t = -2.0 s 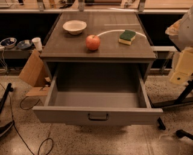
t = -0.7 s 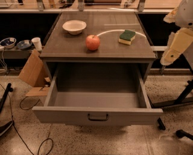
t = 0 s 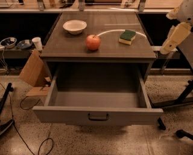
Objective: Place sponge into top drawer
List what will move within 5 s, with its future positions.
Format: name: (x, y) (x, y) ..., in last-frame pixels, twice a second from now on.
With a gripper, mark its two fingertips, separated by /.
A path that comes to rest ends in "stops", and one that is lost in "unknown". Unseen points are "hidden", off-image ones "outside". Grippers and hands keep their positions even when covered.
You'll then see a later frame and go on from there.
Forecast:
robot gripper with yellow fingers: (163, 52)/(169, 36) (156, 49)/(162, 35) (147, 44)/(155, 33) (141, 40)/(148, 31) (138, 38)/(145, 30) (129, 35)/(137, 28) (122, 33)/(131, 28) (121, 33)/(129, 28) (120, 36)/(128, 30) (118, 40)/(126, 32) (116, 40)/(125, 32)

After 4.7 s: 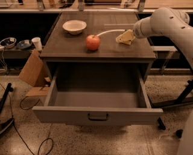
green and yellow sponge: (127, 37) (127, 37) (127, 37) (127, 37) (127, 37) (125, 38) (125, 39) (130, 40) (140, 43) (137, 44) (136, 44)
robot gripper with yellow fingers: (117, 40)/(126, 32) (115, 40)/(125, 32) (114, 41)/(124, 32) (113, 42)/(124, 33) (113, 45)/(124, 35) (115, 42)/(123, 35) (118, 41)/(124, 36) (123, 42)/(128, 37) (133, 44)/(138, 38) stops

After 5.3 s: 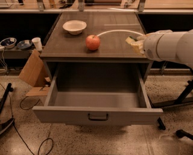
green and yellow sponge: (135, 43) (127, 45) (119, 49) (116, 54) (114, 58) (112, 61) (108, 62) (106, 68) (105, 72) (104, 76) (104, 78)
robot gripper with yellow fingers: (131, 45)/(138, 38) (124, 47)/(130, 40) (117, 51)/(122, 44) (115, 55)/(118, 48) (112, 59)/(116, 52) (111, 62)/(114, 54) (107, 63)/(110, 55) (106, 69)/(108, 61) (104, 73)/(106, 66) (102, 77)/(105, 70) (102, 79)/(104, 72)

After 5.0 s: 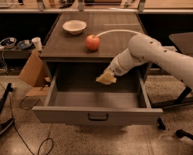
green and yellow sponge: (104, 78) (105, 79) (106, 80) (107, 80) (109, 78) (111, 77) (112, 76) (113, 74) stops
robot gripper with yellow fingers: (102, 79)/(104, 72) (103, 80)/(106, 74) (103, 80)/(106, 75) (104, 79)/(108, 75) (105, 77)/(111, 74) (107, 76)/(112, 73) (108, 74)/(114, 72) (109, 72)/(115, 70) (109, 71)/(115, 69) stops

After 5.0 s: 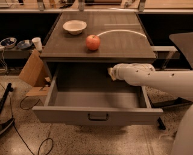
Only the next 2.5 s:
green and yellow sponge: (113, 73) (111, 77) (107, 86) stops
robot gripper with yellow fingers: (109, 71)/(115, 69) (104, 72)/(117, 68) (97, 73)/(119, 67) (97, 74)/(119, 68) (98, 77)/(119, 70) (99, 80)/(120, 72)

